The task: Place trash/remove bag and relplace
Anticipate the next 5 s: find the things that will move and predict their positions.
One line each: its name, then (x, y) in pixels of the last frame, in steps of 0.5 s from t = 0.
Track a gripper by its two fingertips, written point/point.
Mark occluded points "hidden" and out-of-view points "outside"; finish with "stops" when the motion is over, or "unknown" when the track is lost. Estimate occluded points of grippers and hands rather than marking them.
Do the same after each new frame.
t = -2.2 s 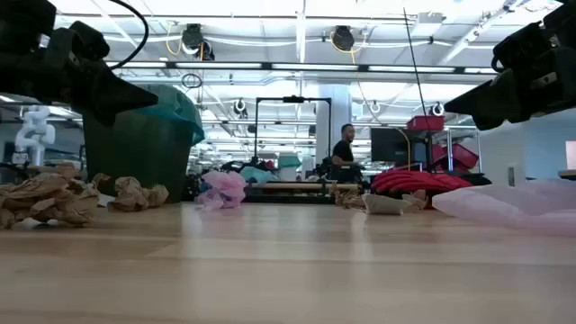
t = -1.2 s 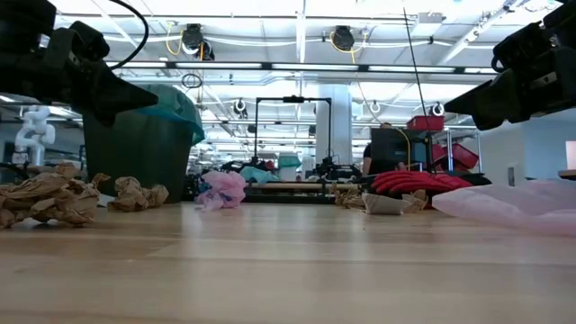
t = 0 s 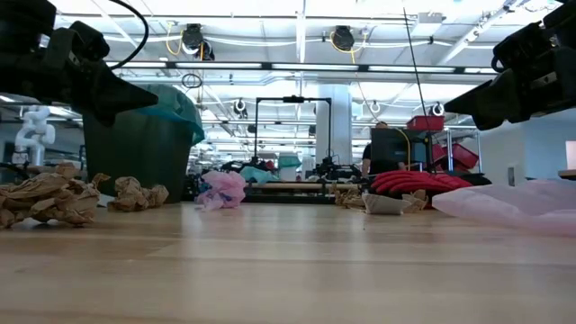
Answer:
crumpled brown paper: (133, 195) (133, 195) (133, 195) (133, 195) (133, 195) (133, 195) (133, 195) (133, 195) (156, 195) (167, 198) (167, 198)
robot's left gripper: (157, 91)/(157, 91) (158, 87)/(158, 87) (162, 61)/(162, 61) (165, 104)/(165, 104) (135, 140)/(135, 140) (106, 166)/(107, 167) (139, 156)/(145, 158) (125, 165)/(130, 169) (135, 181)/(138, 184) (193, 140)/(193, 140) (177, 154)/(177, 156)

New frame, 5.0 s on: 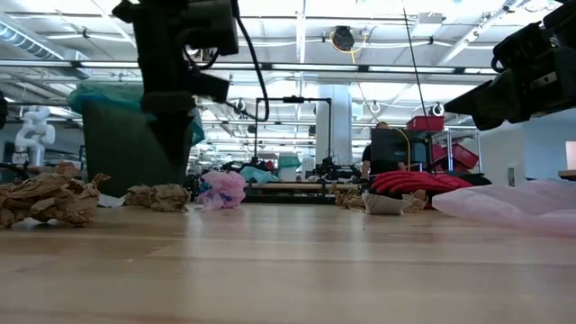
crumpled brown paper: (167, 198) (138, 189) (124, 195) (121, 196) (122, 196) (124, 194) (157, 138) (190, 81) (179, 76) (168, 71) (157, 66)
robot's left gripper: (177, 154)/(177, 156) (164, 195)/(161, 204) (174, 185)/(174, 185) (138, 161)/(137, 163) (125, 177)/(119, 188) (127, 191)/(124, 196) (151, 165)/(151, 165) (192, 77)/(192, 77) (178, 45)/(179, 45) (157, 58)/(158, 60) (151, 54)/(155, 61)

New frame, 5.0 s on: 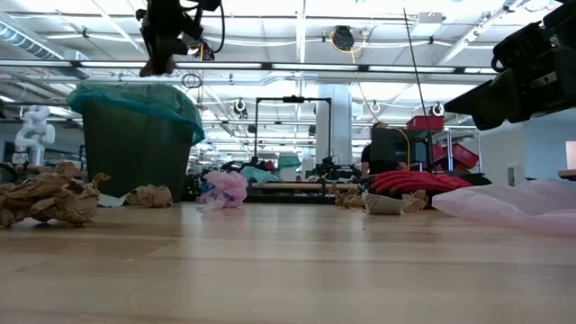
crumpled pink plastic: (223, 191) (223, 191) (223, 191) (223, 191) (223, 191) (223, 191) (221, 192) (217, 193) (223, 181) (212, 108) (186, 59)
robot's left gripper: (151, 54)/(155, 61) (153, 72)/(160, 77) (172, 76)/(178, 76) (183, 68)/(186, 68) (198, 65)/(199, 64) (223, 105)/(222, 105) (232, 157)/(229, 162) (226, 190)/(224, 193) (233, 178)/(233, 178) (236, 82)/(236, 82) (186, 36)/(186, 36)

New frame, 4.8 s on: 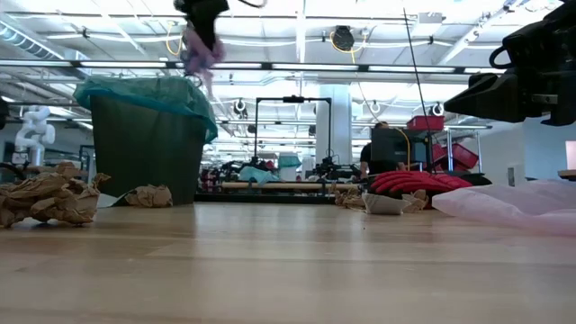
crumpled pink plastic: (202, 57) (162, 61) hidden hidden hidden hidden hidden hidden hidden hidden hidden
robot's left gripper: (209, 38)/(209, 38) (171, 51)/(171, 51) (173, 71)/(175, 75) (165, 66)/(168, 71) (178, 56)/(178, 56) (182, 63)/(182, 63) (164, 84)/(164, 84) (170, 80)/(170, 80) (176, 109)/(176, 109) (156, 164)/(156, 164) (145, 174)/(143, 176)

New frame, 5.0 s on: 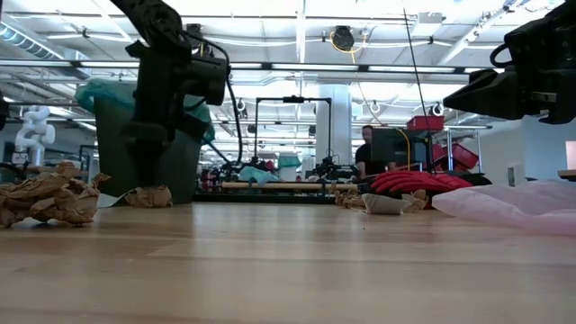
crumpled brown paper: (148, 196) (164, 193) (187, 153) (206, 92) (182, 81) hidden hidden hidden hidden hidden hidden
robot's left gripper: (145, 174)/(143, 176) (147, 191)/(147, 192) (186, 146)/(186, 146) (192, 55)/(192, 55) (165, 48)/(166, 49) (156, 56)/(161, 61) (175, 57)/(175, 57) (114, 133)/(114, 133) (110, 159)/(117, 165) (112, 169)/(123, 177) (108, 185)/(120, 193)
robot's right gripper: (445, 103)/(445, 103) (443, 94)/(443, 94) (443, 94)/(443, 94) (443, 94)/(443, 94) (443, 94)/(443, 94) (443, 94)/(443, 94) (443, 93)/(443, 93) (443, 92)/(443, 92) stops

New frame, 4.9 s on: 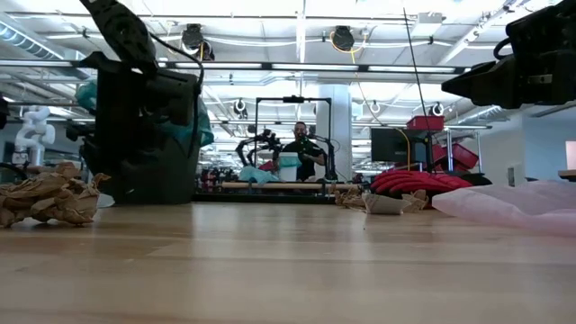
flat paper scrap: (104, 199) (103, 199) (102, 198) (102, 198) (102, 198) (103, 198) (113, 197) (224, 103) (181, 55) hidden hidden
robot's left gripper: (105, 181)/(117, 189) (110, 186)/(118, 192) (110, 189)/(110, 189) (107, 176)/(107, 176) (99, 181)/(108, 189) (106, 188)/(107, 188) (124, 187)/(125, 187) (233, 79)/(233, 79) (186, 43)/(186, 43) (164, 66)/(166, 68) (166, 61)/(166, 61)

